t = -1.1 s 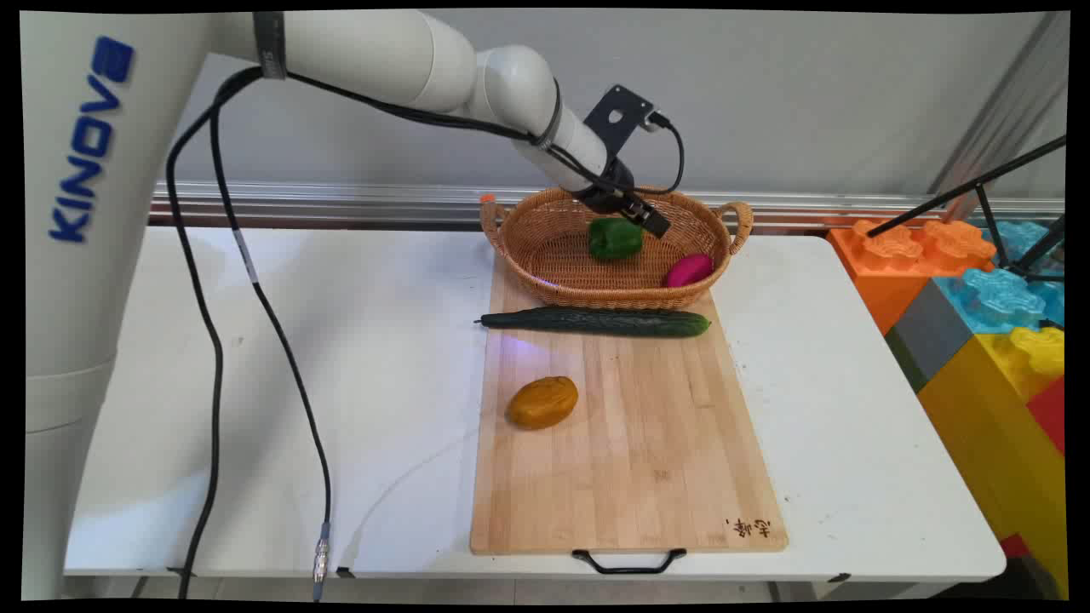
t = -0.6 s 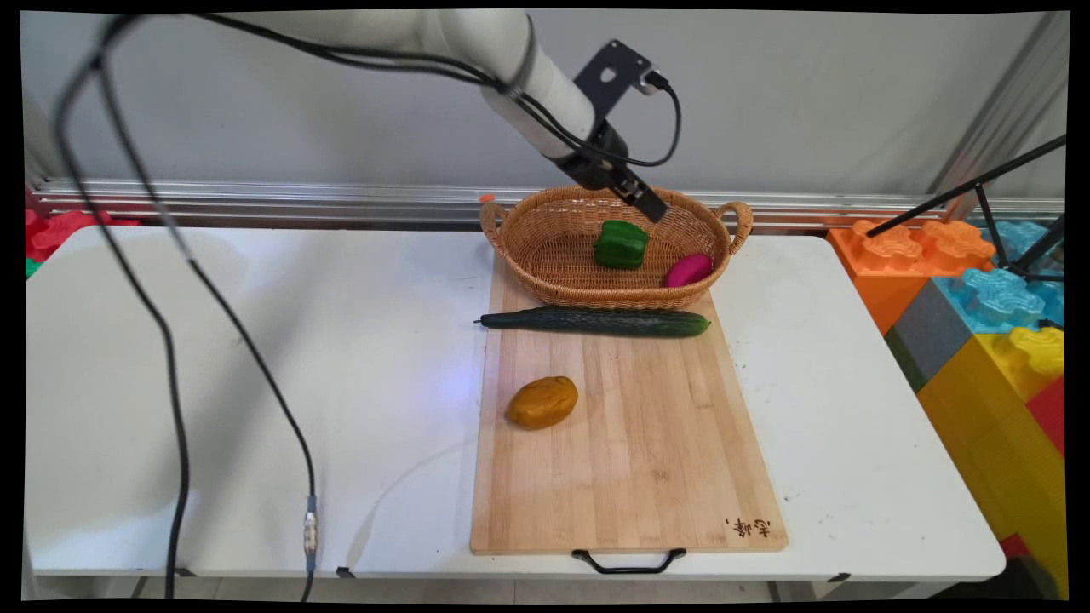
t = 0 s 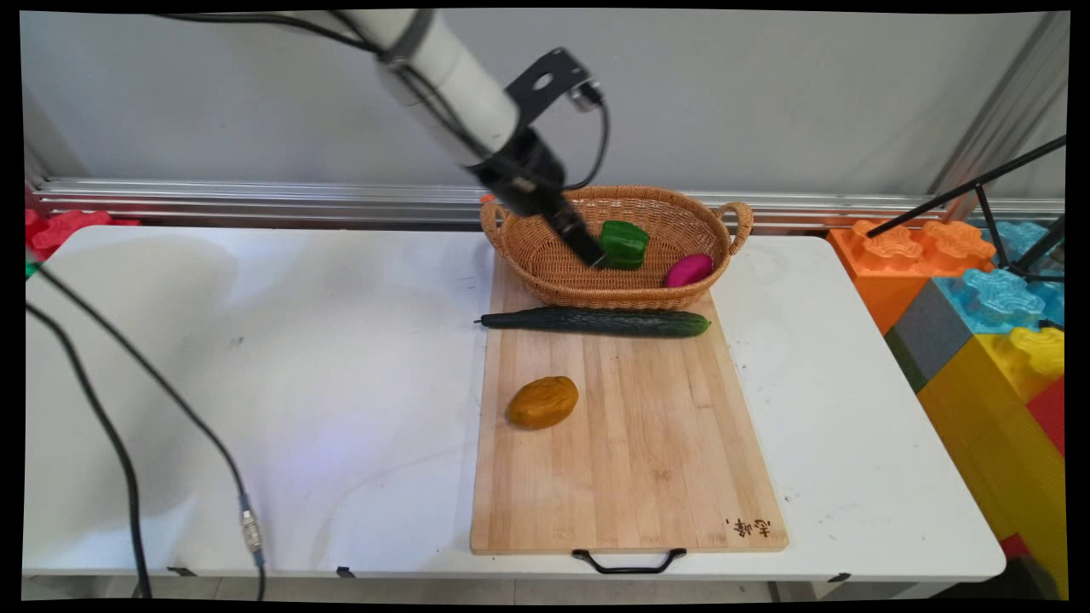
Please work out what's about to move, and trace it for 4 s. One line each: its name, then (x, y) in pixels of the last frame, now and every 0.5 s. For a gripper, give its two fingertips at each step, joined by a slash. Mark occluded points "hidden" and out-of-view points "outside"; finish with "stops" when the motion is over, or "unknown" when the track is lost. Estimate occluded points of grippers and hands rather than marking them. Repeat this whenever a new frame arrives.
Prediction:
yellow-brown potato: (542, 402) (542, 402) (542, 402) (542, 402) (542, 402) (550, 394) (574, 359) (604, 293) (590, 244)
black robot gripper: (596, 259)/(586, 238) (549, 318)/(543, 297) (527, 361)/(525, 342) (532, 394)/(529, 368) (547, 416)/(542, 384) (560, 411)/(553, 382) (585, 374)/(576, 348) (617, 305)/(606, 284) (603, 255)/(594, 237)

